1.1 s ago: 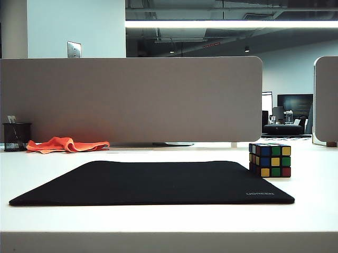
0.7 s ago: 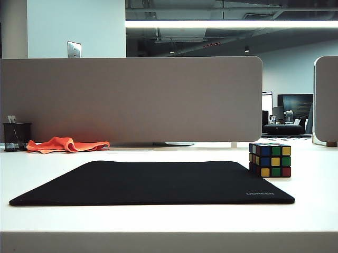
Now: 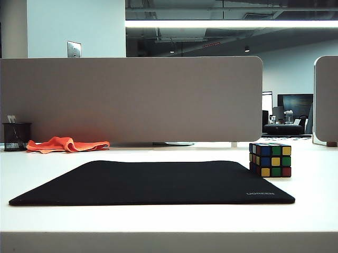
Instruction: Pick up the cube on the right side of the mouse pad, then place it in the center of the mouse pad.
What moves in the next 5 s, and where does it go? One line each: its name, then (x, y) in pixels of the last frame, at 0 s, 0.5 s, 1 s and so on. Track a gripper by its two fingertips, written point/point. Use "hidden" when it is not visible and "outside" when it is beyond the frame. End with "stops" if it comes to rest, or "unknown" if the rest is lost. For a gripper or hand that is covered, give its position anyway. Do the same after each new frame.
Rubik's cube: (270, 160) (270, 160) (270, 160) (270, 160) (270, 160) (270, 160) (270, 160) (270, 160) (270, 159) (272, 112) (208, 94)
robot's left gripper: outside outside (16, 10)/(17, 9) (16, 3)/outside (36, 16)/outside (38, 19)/outside (35, 25)/outside (35, 25)/outside (35, 25)/outside (35, 25)/(60, 0) (37, 22)/(57, 4)
robot's right gripper: outside outside outside outside (275, 70)/(318, 75) (254, 123)/(294, 123) (250, 150)/(289, 149) (254, 153)/(284, 153) (255, 152)/(283, 151) (258, 102)/(285, 101) (187, 55)/(213, 61)

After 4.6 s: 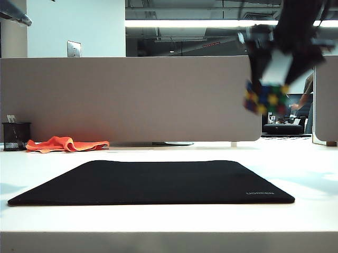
Rubik's cube: (266, 98) (194, 93) (174, 132) (170, 160) stops
robot's left gripper: (36, 24)/(59, 0) (35, 25)/(55, 8) (27, 33)/(49, 17) (26, 36)/(47, 20) (12, 1)/outside outside outside (14, 68)/(15, 68) (11, 109)/(12, 109) (10, 111)/(11, 111) outside
robot's right gripper: (249, 84)/(276, 86) (174, 69)/(200, 75) (156, 137)/(183, 139) (157, 116)/(193, 118) outside outside outside outside outside outside outside

